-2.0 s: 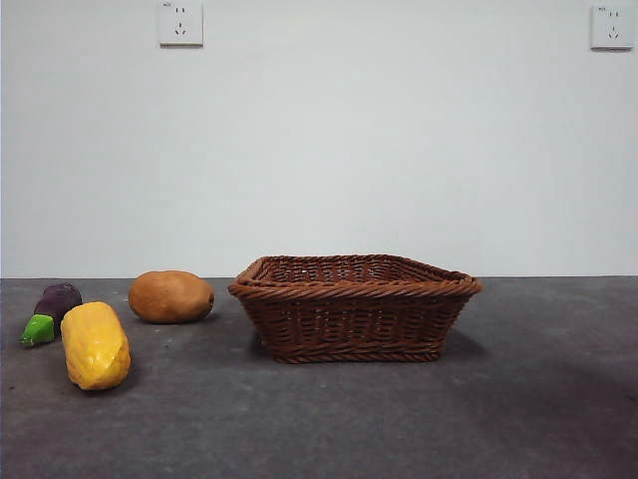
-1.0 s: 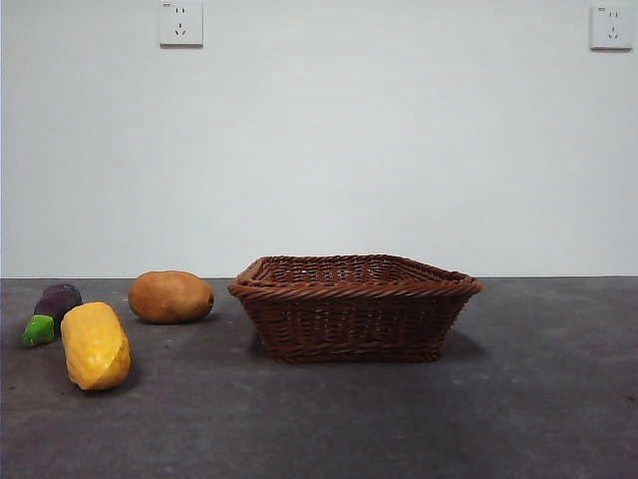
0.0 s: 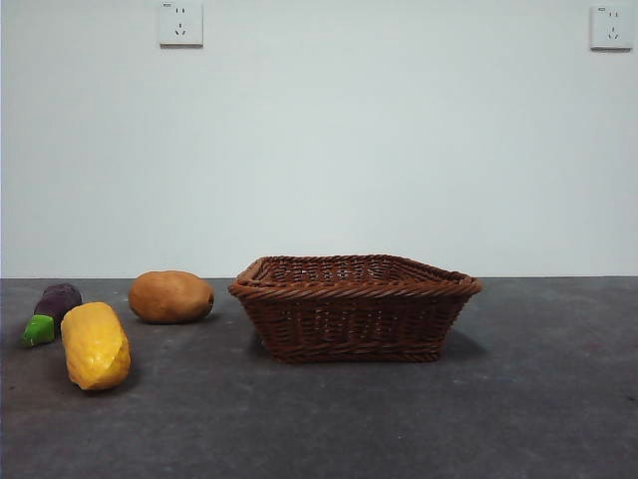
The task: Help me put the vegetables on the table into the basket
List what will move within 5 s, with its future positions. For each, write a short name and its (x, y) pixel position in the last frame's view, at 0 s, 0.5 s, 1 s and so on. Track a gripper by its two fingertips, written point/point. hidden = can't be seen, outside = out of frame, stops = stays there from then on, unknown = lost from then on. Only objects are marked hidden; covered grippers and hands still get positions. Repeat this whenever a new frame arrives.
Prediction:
brown wicker basket: (355, 306) (355, 306) (355, 306) (355, 306) (356, 294) (397, 143) (467, 6) (477, 2) (477, 2) (475, 15) (473, 44)
yellow corn cob: (95, 345) (95, 345) (95, 345) (95, 345) (95, 345) (95, 345) (95, 345) (95, 345) (95, 345) (107, 289) (137, 158)
left gripper: outside outside outside outside outside (0, 143)/(34, 101) (9, 284)/(127, 246) (18, 308)/(144, 290) (31, 342)/(141, 329) (72, 290)/(148, 286) (120, 144)/(177, 148)
right gripper: outside outside (408, 108)/(479, 153) (390, 271)/(464, 285) (412, 274)/(428, 273) (427, 120)/(444, 118) outside outside outside outside outside

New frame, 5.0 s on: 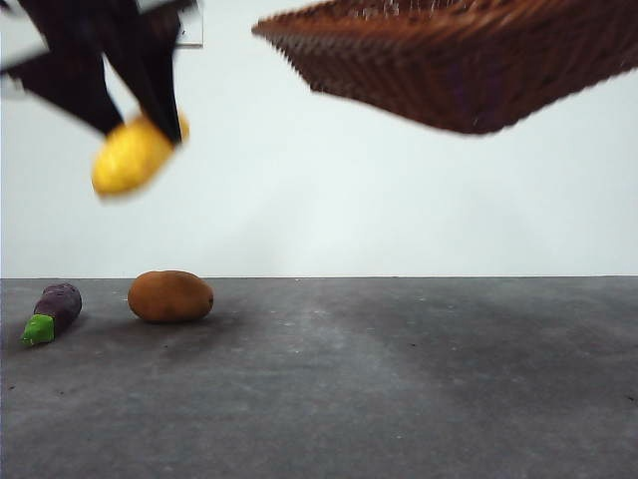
brown wicker basket: (473, 45) (404, 193) (337, 288) (344, 279) (411, 181) (488, 61) (495, 52) (492, 48) (490, 46) (489, 95) (416, 171)
yellow corn cob: (139, 153) (141, 58) (241, 151) (328, 253) (421, 164) (526, 41) (540, 37) (545, 35) (546, 34) (546, 81) hidden
brown potato: (170, 296) hidden hidden hidden (170, 296) (170, 296) (171, 296) (171, 296) (181, 296) (175, 138) (135, 43)
left gripper: (122, 138)/(178, 143) (121, 44)/(187, 33) (211, 149)/(287, 121) (280, 213)/(359, 168) (203, 98)/(295, 15) (121, 141)/(208, 107) (128, 238)/(212, 210) (132, 289)/(212, 261) (150, 306)/(209, 282) (147, 141)/(200, 129) (97, 43)/(167, 17)
right gripper: outside (434, 147)/(454, 143) (371, 221)/(390, 216) (377, 211)/(396, 207) (446, 127)/(465, 123) (527, 15)/(545, 11) outside outside outside (504, 82)/(524, 78) (435, 134)/(453, 130)

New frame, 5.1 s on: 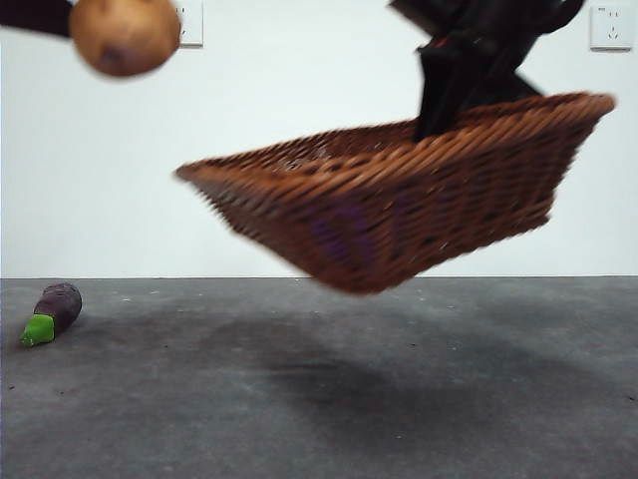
brown wicker basket: (397, 188) (315, 231) (307, 237) (341, 218) (427, 164) (429, 166) (419, 183) (337, 241) (221, 255) (229, 268) (236, 265)
yellow corn cob: hidden (324, 232) (335, 224) (354, 218) hidden hidden (448, 175) (340, 237) (223, 255) (251, 267) (254, 267)
brown potato: (126, 30) (198, 178) (235, 213) (278, 193) (369, 142) (373, 144) (363, 160) (275, 213) (171, 209) (186, 228) (178, 234)
purple eggplant with green stem: (53, 312) (53, 312) (53, 312) (53, 312) (53, 312) (54, 312) (65, 270) (109, 106) (219, 107) (263, 177) (255, 198)
left gripper: (85, 30)/(159, 0) (170, 185)/(229, 160) (181, 172)/(240, 147) (138, 107)/(205, 72) (8, 236)/(89, 224) (13, 318)/(81, 313) (51, 266)/(85, 262) (85, 109)/(129, 90) (191, 115)/(240, 89) (237, 182)/(287, 163) (209, 174)/(277, 120)
right gripper: (417, 148)/(435, 144) (346, 180)/(364, 176) (340, 186)/(357, 182) (372, 170)/(390, 166) (444, 127)/(462, 123) (442, 133)/(460, 129) (435, 150)/(453, 146) (377, 198)/(394, 195) (301, 202)/(319, 198) (307, 211)/(325, 207) (308, 210)/(326, 206)

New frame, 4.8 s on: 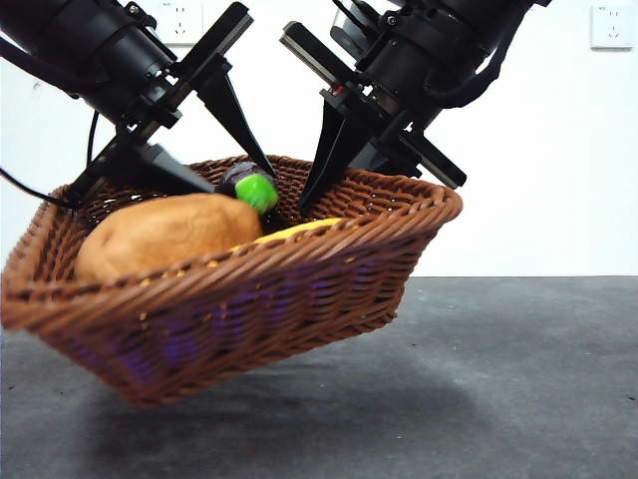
brown wicker basket: (229, 269) (257, 248) (362, 187) (511, 181) (533, 274) (543, 319) stops
yellow corn cob: (254, 269) (267, 249) (359, 182) (518, 170) hidden hidden hidden hidden hidden hidden hidden
brown potato: (169, 244) (200, 212) (303, 155) (464, 156) (491, 247) (503, 291) stops
purple eggplant with green stem: (248, 189) (261, 207) hidden hidden hidden hidden hidden hidden hidden hidden hidden
left gripper: (213, 191)/(275, 177) (168, 132)/(235, 60) (4, 8)/(50, 0) outside outside outside outside outside outside (0, 65)/(43, 24) outside
right gripper: (301, 211)/(319, 207) (324, 197)/(342, 193) (405, 140)/(422, 137) (550, 144)/(566, 143) (570, 247)/(586, 246) (564, 280)/(610, 291) (590, 145)/(631, 171) outside outside outside outside

